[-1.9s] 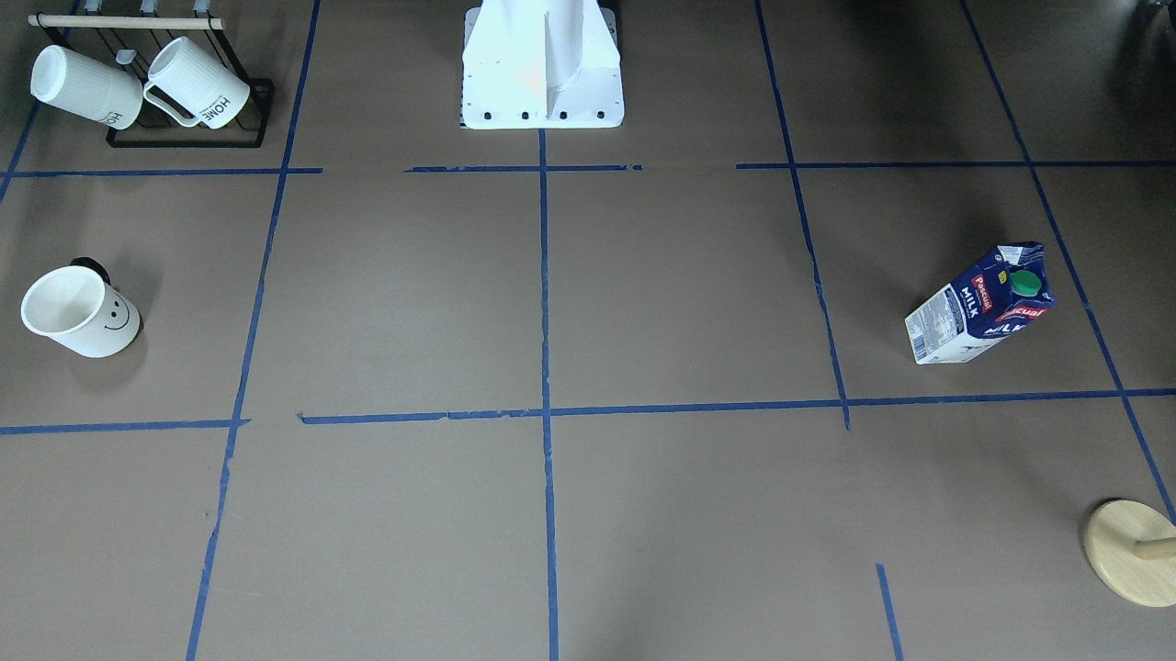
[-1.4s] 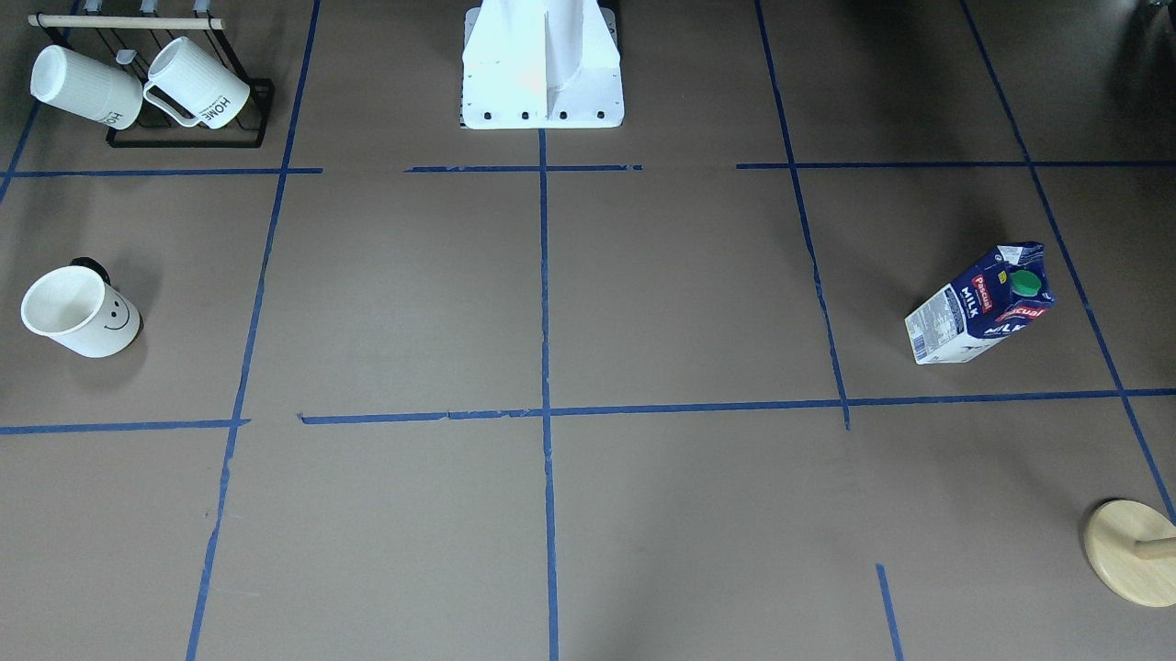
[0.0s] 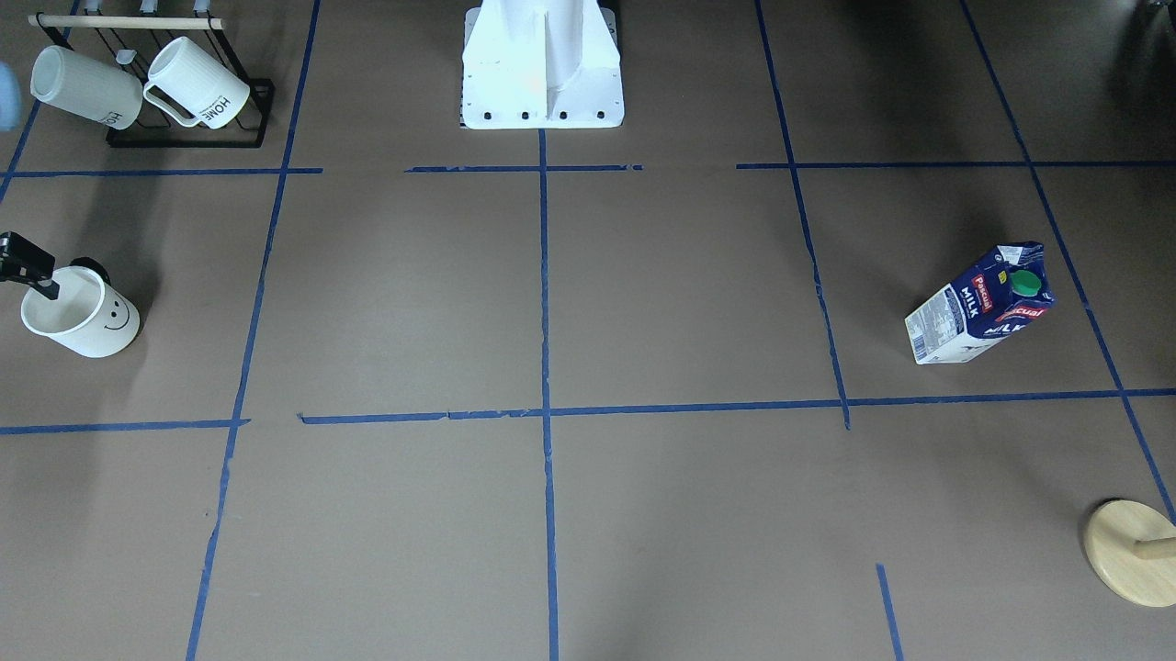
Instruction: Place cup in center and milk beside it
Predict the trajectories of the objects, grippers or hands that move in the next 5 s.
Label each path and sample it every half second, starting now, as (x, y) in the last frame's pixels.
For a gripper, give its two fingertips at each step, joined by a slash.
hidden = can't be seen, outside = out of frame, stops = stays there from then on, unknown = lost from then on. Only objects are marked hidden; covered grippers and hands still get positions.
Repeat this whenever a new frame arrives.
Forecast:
white smiley mug with black handle: (83, 310) (83, 310) (90, 311) (234, 330) (378, 349) (471, 353) (500, 351) stops
robot's left gripper: outside outside outside outside outside/(1171, 188) outside/(1157, 190) outside/(1157, 190) outside/(1157, 190) outside/(1155, 194) outside/(1155, 226) outside/(1147, 238)
robot's right gripper: (55, 294)/outside (74, 315)/(7, 329) (80, 322)/(55, 327) (128, 344)/(125, 344) (326, 358)/(323, 358) (456, 349)/(453, 349) (468, 348)/(464, 347) (503, 346)/(463, 337) (489, 343)/(418, 326) (298, 354)/(211, 351) (2, 325)/outside

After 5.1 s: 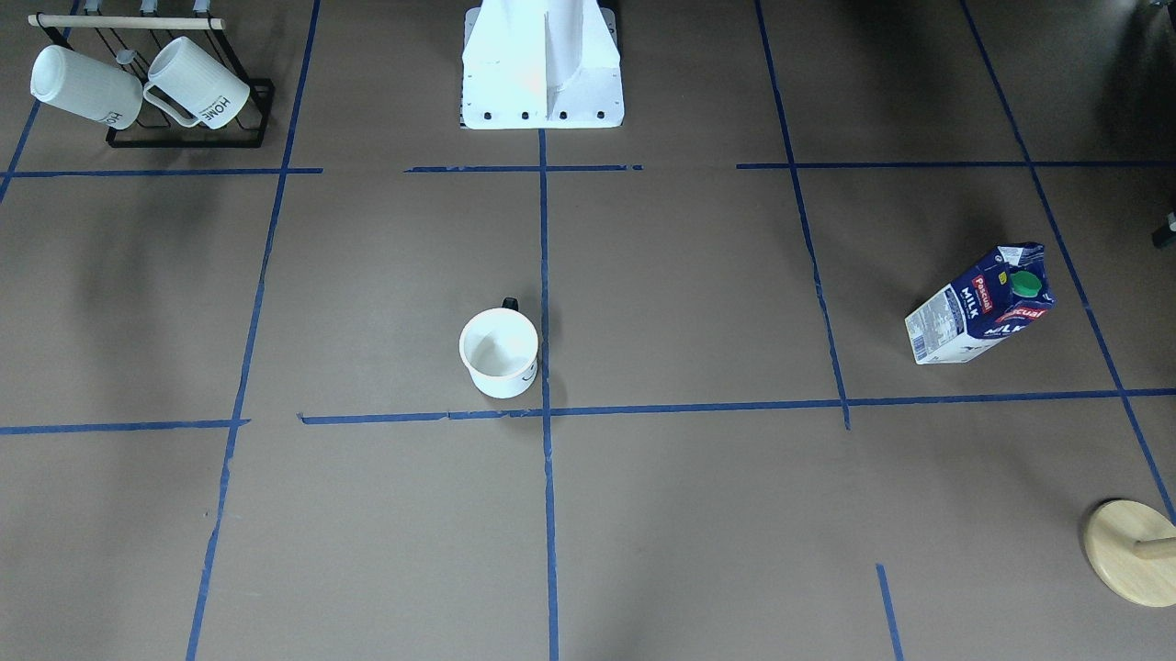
blue and white milk carton: (978, 305) (978, 305) (978, 305) (977, 305) (975, 306) (973, 306) (892, 306) (781, 305) (700, 307) (651, 312) (602, 316)
robot's left gripper: outside/(1147, 238) outside/(1142, 247) (1139, 280)/(1069, 274) (1075, 278)/(1006, 276) (1046, 280)/(977, 278) (1017, 284)/(975, 282) (973, 285)/(940, 285) (754, 281)/(720, 283) (621, 305)/(588, 305) (609, 310)/(572, 309) (644, 315)/(567, 310)

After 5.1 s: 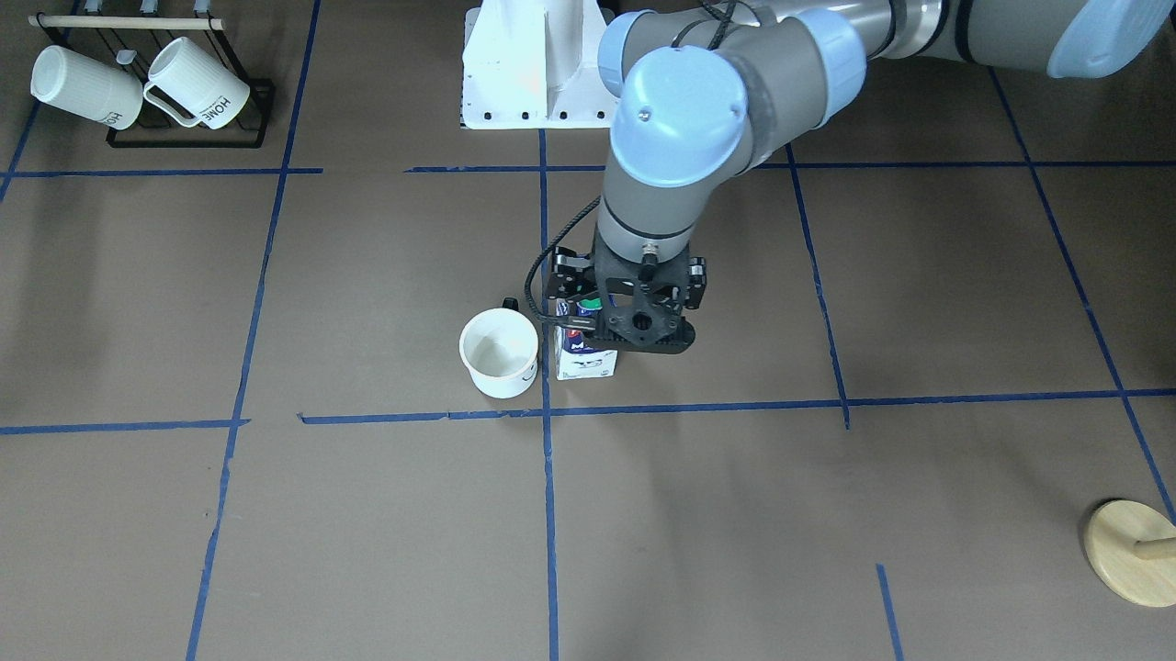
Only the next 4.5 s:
robot's left gripper: (670, 317)/(589, 311) (881, 317)/(795, 300) (1162, 284)/(1076, 260) outside/(1158, 195) outside/(1169, 179) stops

